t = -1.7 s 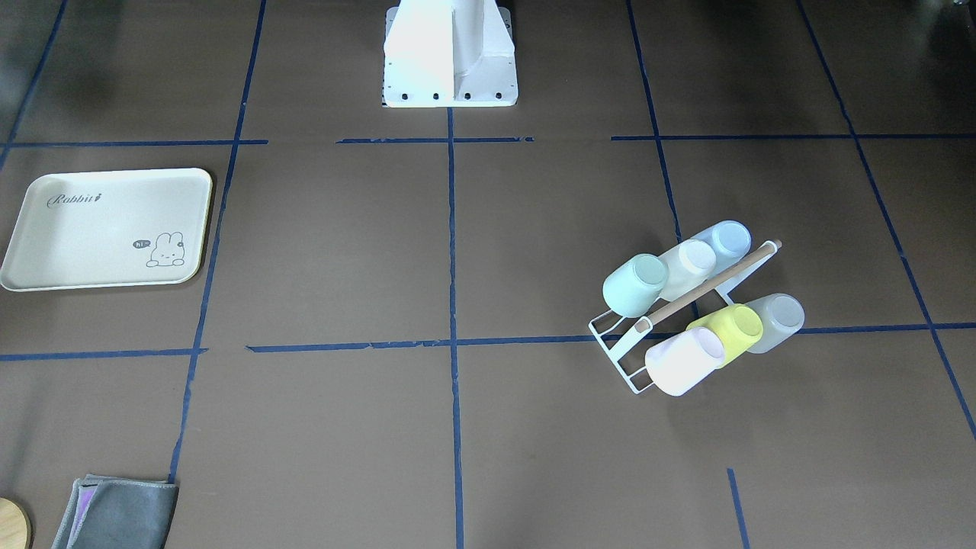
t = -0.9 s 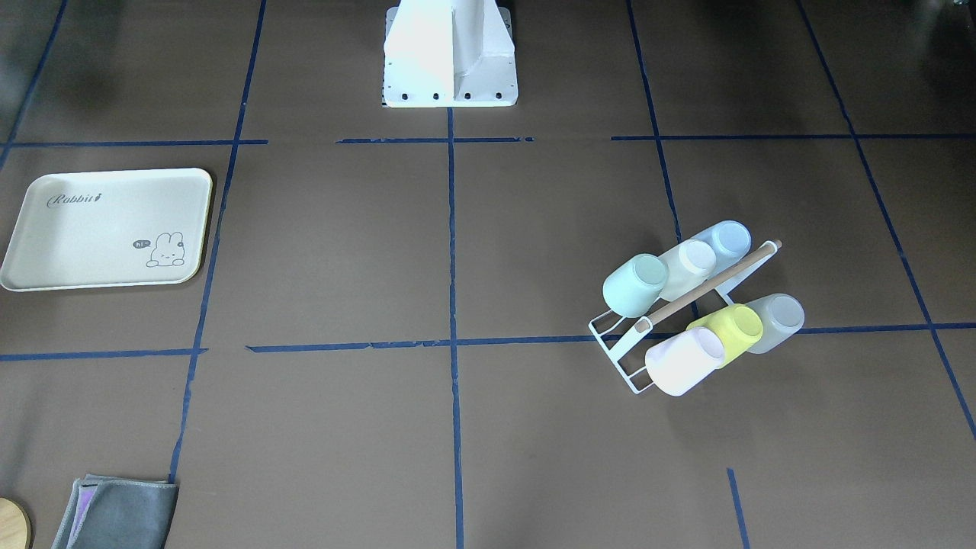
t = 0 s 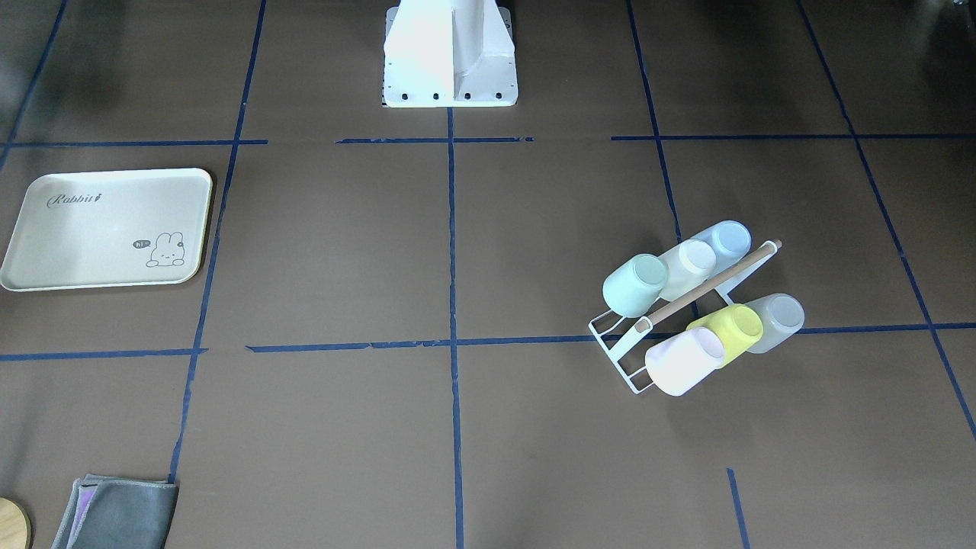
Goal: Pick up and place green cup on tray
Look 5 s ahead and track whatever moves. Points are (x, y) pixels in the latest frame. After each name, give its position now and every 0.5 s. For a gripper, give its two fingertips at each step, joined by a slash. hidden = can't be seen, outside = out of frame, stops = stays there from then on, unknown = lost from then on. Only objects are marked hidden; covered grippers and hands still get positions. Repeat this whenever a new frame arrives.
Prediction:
white rabbit tray: (107, 229) (107, 229) (107, 229) (107, 229) (107, 229) (107, 229) (108, 229) (116, 229) (168, 230) (220, 231) (278, 230)
robot's right gripper: outside outside outside (19, 228)/outside (43, 225)/outside (40, 227)/(11, 231) (37, 228)/(14, 231) (28, 230)/(23, 231) (41, 232)/(38, 232) (94, 235)/(92, 236) (194, 231)/(192, 232)

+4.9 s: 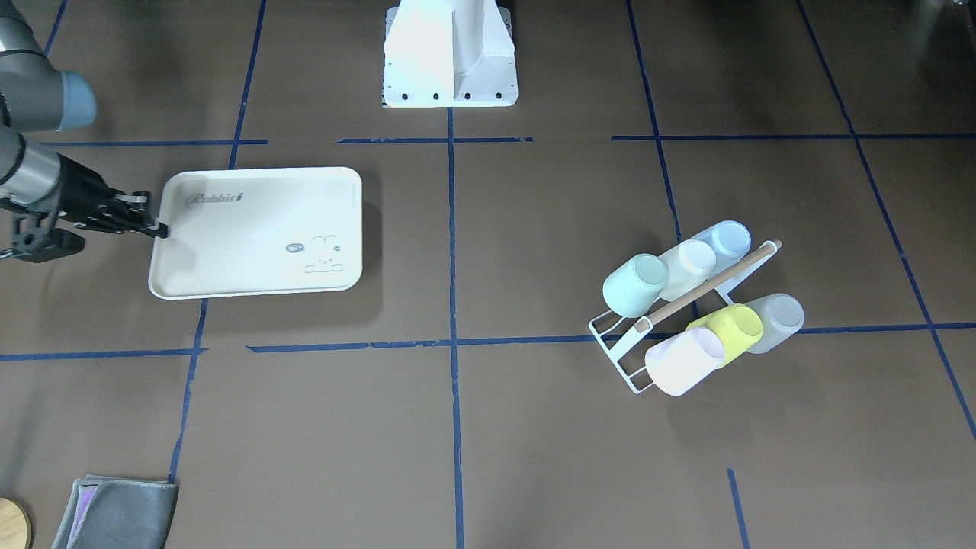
white rabbit tray: (258, 232) (329, 227) (401, 222) (461, 218) (454, 221) stops
robot's left gripper: outside outside outside outside outside outside outside outside/(922, 176) (871, 194)/(800, 169) (749, 200)/(694, 171) (680, 220)/(664, 189)
robot's right gripper: (163, 233)/(160, 234) (284, 224)/(282, 224) (370, 210)/(368, 211) (380, 210)/(377, 210) (372, 217)/(370, 217) (368, 221)/(365, 221) (374, 220)/(353, 223) (353, 213)/(306, 220) (298, 224)/(249, 228) (200, 237)/(150, 239) (74, 235)/(17, 239)

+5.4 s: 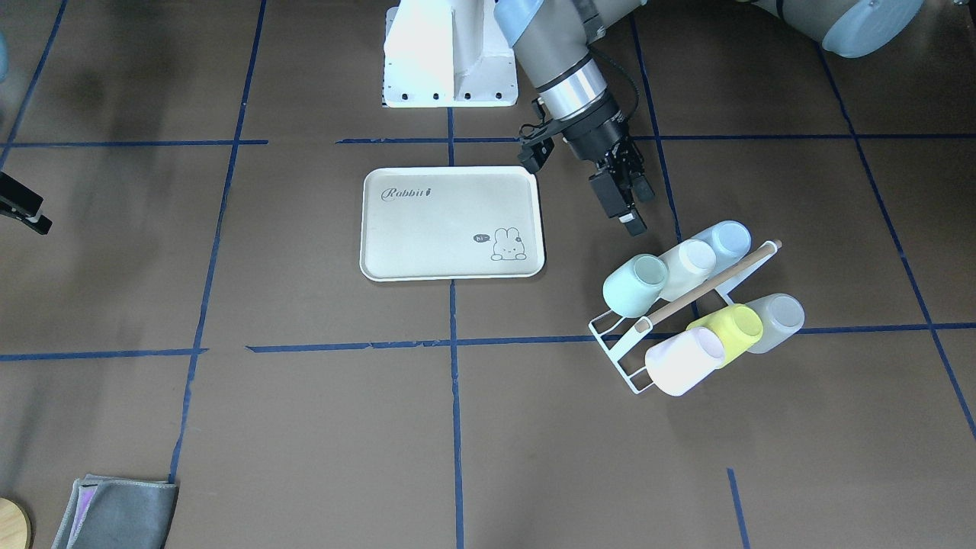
robot's left gripper: (640, 234)/(648, 202) (609, 249)/(630, 215) (608, 275)/(633, 238) (604, 287)/(631, 249) (608, 292)/(636, 254) (610, 299)/(638, 260) (615, 307)/(642, 268) (624, 318)/(651, 278) (625, 327)/(652, 288) (628, 326)/(654, 288) (633, 322)/(658, 286)
robot's right gripper: (46, 229)/outside (35, 218)/outside (33, 217)/outside (34, 216)/outside (33, 214)/outside (34, 214)/outside (34, 215)/outside (29, 216)/outside (2, 217)/outside stops

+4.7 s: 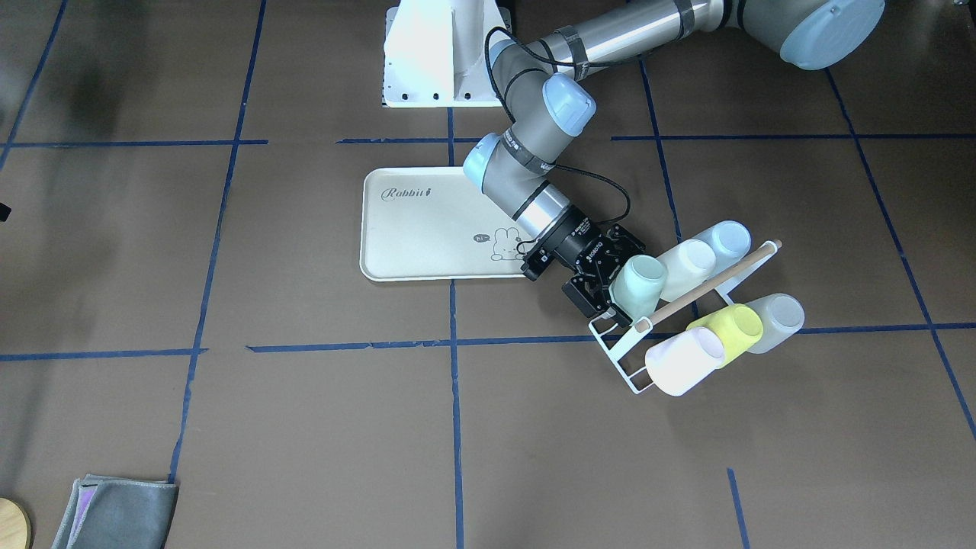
green cup: (637, 288) (640, 286) (644, 284) (632, 250) (621, 216) (580, 217) (520, 242) (489, 245) (474, 239) (470, 228) (465, 220)
robot's left gripper: (631, 324)/(656, 286) (636, 322)/(659, 287) (644, 314)/(663, 286) (643, 283)/(660, 260) (630, 240)/(642, 221) (597, 236)/(587, 223) (543, 264)/(513, 249) (504, 274)/(467, 253) (474, 254)/(439, 227) (477, 246)/(440, 218) (479, 248)/(443, 223)

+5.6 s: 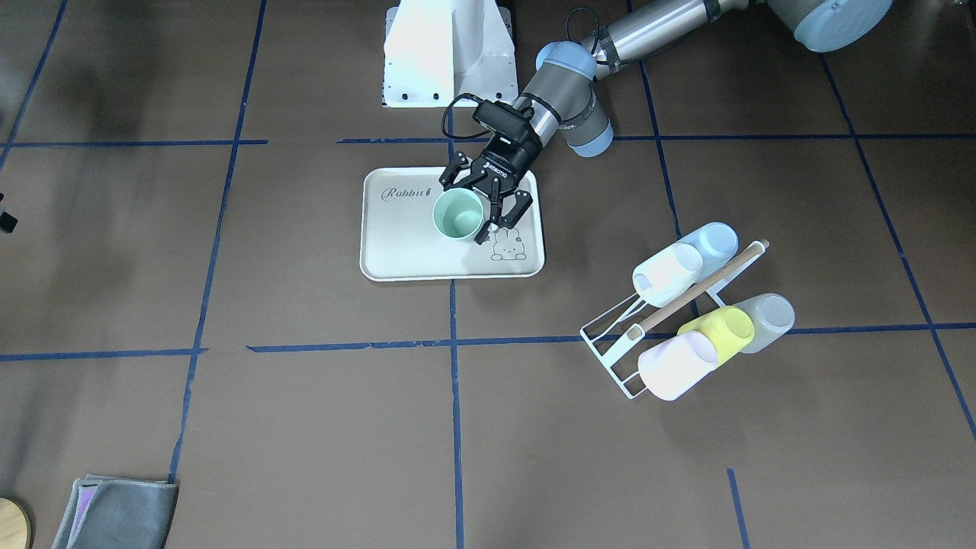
robot's left gripper: (473, 243)/(438, 220) (465, 243)/(431, 221) (467, 241)/(434, 220) (468, 240)/(432, 217) (470, 238)/(430, 213) (471, 208)/(429, 181) (483, 203)/(434, 179) (562, 274)/(500, 256) (724, 335)/(649, 319) (907, 271)/(834, 265) outside
robot's right gripper: (12, 228)/outside (12, 227)/outside (12, 227)/outside (12, 227)/outside (12, 227)/outside (12, 228)/outside (11, 230)/outside (1, 234)/outside outside outside outside

